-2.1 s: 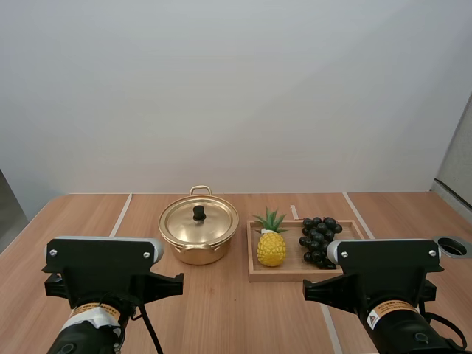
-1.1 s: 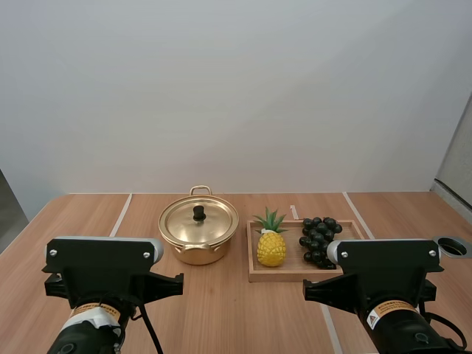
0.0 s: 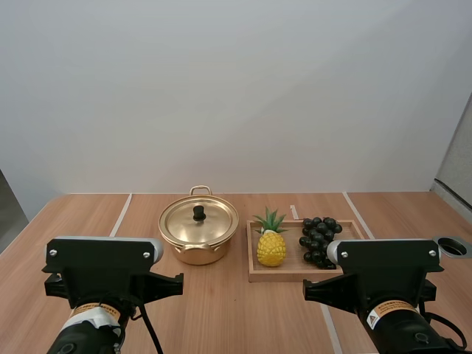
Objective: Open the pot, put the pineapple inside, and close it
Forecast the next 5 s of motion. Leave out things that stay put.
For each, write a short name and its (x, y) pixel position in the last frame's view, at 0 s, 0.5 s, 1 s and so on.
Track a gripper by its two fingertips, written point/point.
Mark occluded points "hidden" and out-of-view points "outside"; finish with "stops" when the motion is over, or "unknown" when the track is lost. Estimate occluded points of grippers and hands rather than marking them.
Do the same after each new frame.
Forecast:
robot's left gripper: (133, 252)/(133, 252) (133, 252)/(133, 252) (133, 252)/(133, 252) (133, 253)/(133, 253) (120, 253)/(146, 252) (111, 252)/(157, 263) (111, 255)/(157, 263) (109, 249)/(156, 252) (102, 226)/(151, 235) (60, 142)/(127, 148) (37, 116)/(113, 115)
robot's right gripper: (350, 265)/(350, 265) (350, 265)/(350, 265) (335, 265)/(335, 265) (335, 265)/(335, 265) (318, 266)/(353, 271) (322, 272)/(366, 265) (312, 267)/(356, 266) (311, 265)/(355, 264) (316, 254)/(360, 252) (329, 208)/(380, 195) (328, 194)/(381, 190)

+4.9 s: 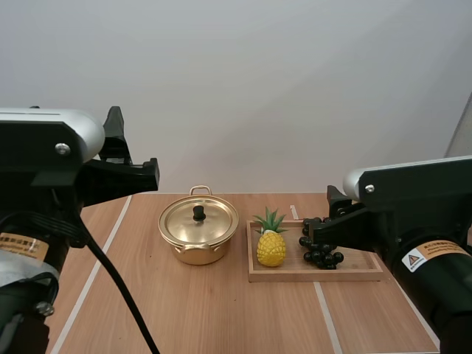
robot's left gripper: (37, 116)/(113, 115) (66, 93)/(129, 96) (74, 19)/(132, 28) (148, 69)/(190, 75) (158, 96)/(195, 104) (154, 66)/(192, 78) (154, 66)/(192, 78) (155, 67)/(192, 79) (150, 108)/(182, 121) (180, 131)/(208, 143) (186, 167)/(212, 176)
robot's right gripper: (330, 193)/(384, 188) (324, 204)/(376, 199) (323, 206)/(375, 202) (323, 206)/(375, 202) (323, 206)/(375, 202) (334, 151)/(387, 141) (316, 107)/(355, 105) (315, 72)/(353, 70) (311, 78)/(349, 75) stops

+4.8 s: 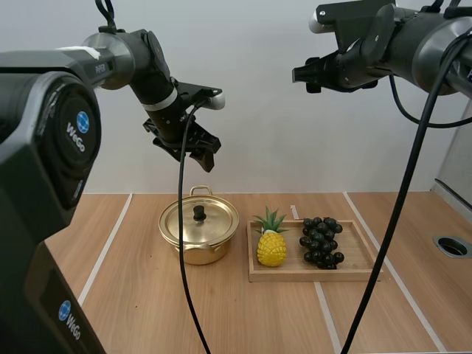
gold pot lid with black knob: (198, 220) (198, 220) (198, 220) (198, 220) (198, 220) (198, 220) (199, 220) (194, 213) (190, 136) (179, 23) hidden
robot's left gripper: (184, 159)/(211, 169) (186, 169)/(212, 178) (185, 186)/(212, 193) (183, 202)/(210, 208) (183, 213)/(210, 219) (195, 212)/(218, 215) (196, 214)/(207, 216) (192, 212)/(202, 214) (188, 133)/(199, 137) outside outside

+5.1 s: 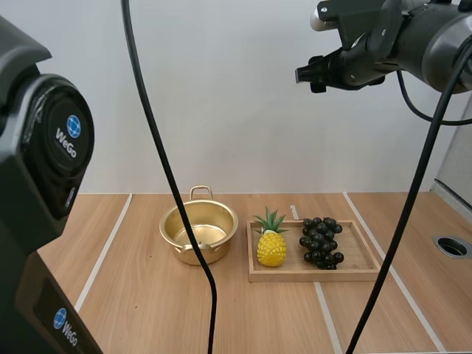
robot's right gripper: (314, 81)/(354, 76) (314, 83)/(353, 78) (314, 66)/(354, 64) (311, 57)/(352, 58) (306, 79)/(345, 82) (304, 89)/(342, 99) (299, 166)/(336, 166) (285, 180)/(319, 183) (281, 178)/(315, 182) (273, 193)/(305, 198) (256, 203)/(284, 209)

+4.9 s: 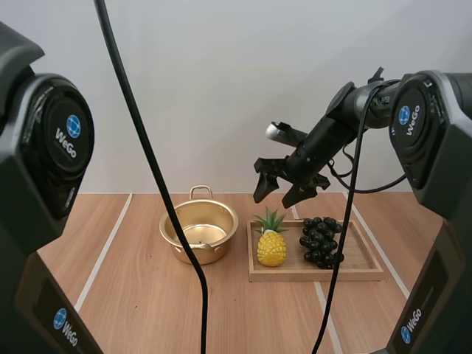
yellow toy pineapple: (271, 242) (271, 242) (271, 242) (270, 245) (268, 248) (268, 248) (267, 249) (259, 212) (257, 174) (246, 156) (238, 129)
robot's right gripper: (256, 193)/(285, 199) (259, 236)/(288, 243) (257, 237)/(285, 243) (254, 249)/(284, 250) (255, 263)/(284, 263) (257, 263)/(282, 262) (257, 263)/(283, 262) (252, 219)/(277, 217) (251, 182)/(276, 179) (242, 166)/(267, 164) (232, 141)/(258, 139)

